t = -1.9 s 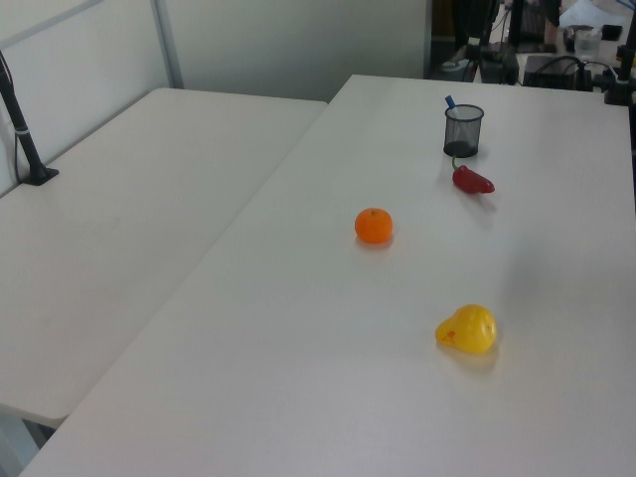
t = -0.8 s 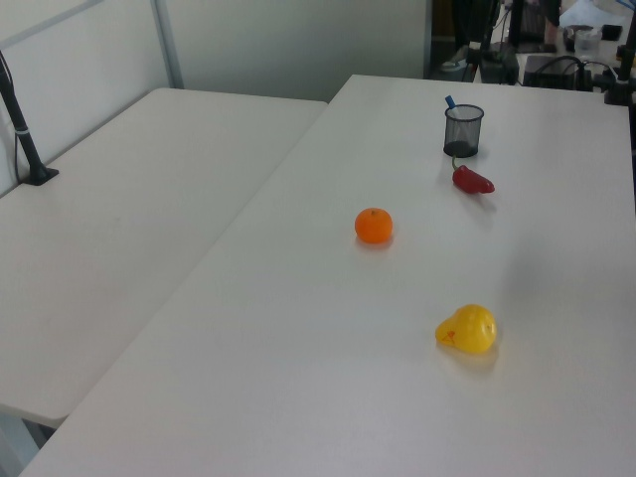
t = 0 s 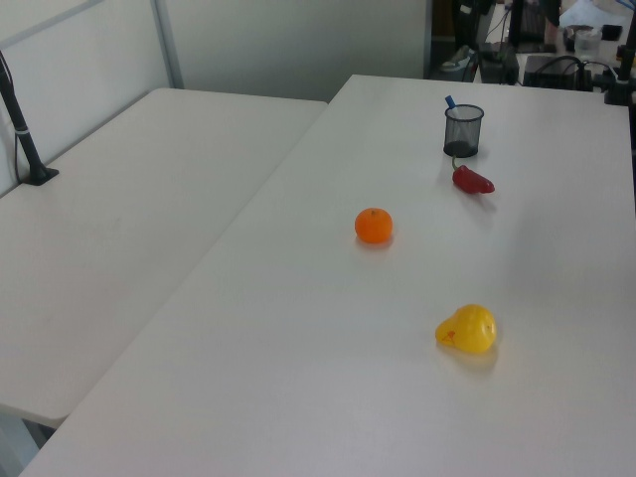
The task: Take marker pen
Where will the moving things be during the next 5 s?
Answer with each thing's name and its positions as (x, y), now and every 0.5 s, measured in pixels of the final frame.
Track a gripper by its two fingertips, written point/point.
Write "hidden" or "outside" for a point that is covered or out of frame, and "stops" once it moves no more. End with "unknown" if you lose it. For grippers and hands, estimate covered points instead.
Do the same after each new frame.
blue and white marker pen: (460, 124) (460, 124) (460, 124) (460, 124) (460, 124) (460, 124) (460, 124) (460, 124) (462, 123) (463, 119) (462, 101)
gripper: (481, 16)/(463, 28) (473, 14)/(450, 24) (464, 41)/(444, 51) (461, 61)/(443, 70) (458, 73)/(442, 82) (456, 84)/(440, 93) (457, 90)/(442, 100) (457, 98)/(445, 107) (453, 102)/(449, 105) (453, 101)/(449, 105) (452, 83)/(447, 86)

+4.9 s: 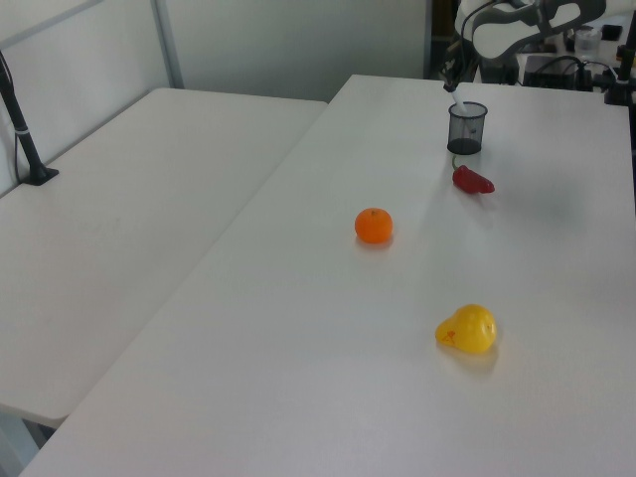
blue and white marker pen: (462, 107) (460, 61) (455, 51) (440, 73) (422, 129) (415, 185) (415, 234) (419, 257) (421, 268) (421, 275) (420, 279)
gripper: (452, 87)/(447, 90) (453, 40)/(448, 43) (451, 13)/(446, 15) (431, 42)/(427, 43) (408, 89)/(404, 91) (396, 157)/(392, 159) (396, 210)/(393, 213) (393, 240)/(390, 244) (394, 255)/(392, 260) (396, 247)/(389, 267) (410, 201)/(396, 228)

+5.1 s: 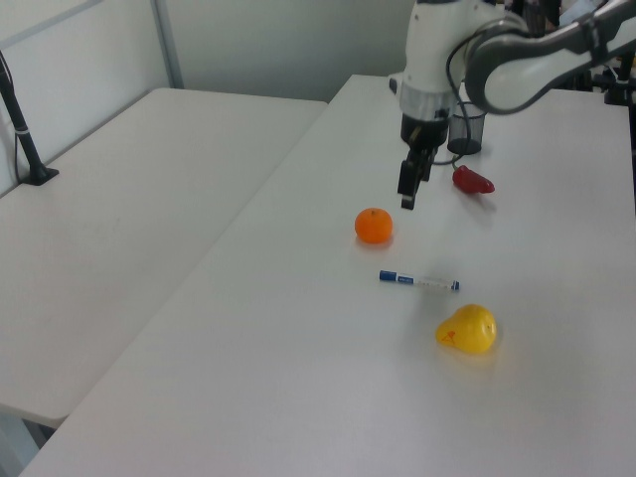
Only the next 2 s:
gripper: (419, 186)/(405, 212) (468, 115)/(448, 136) (512, 58)/(487, 73) (516, 33)/(498, 42) (482, 48)/(471, 59)

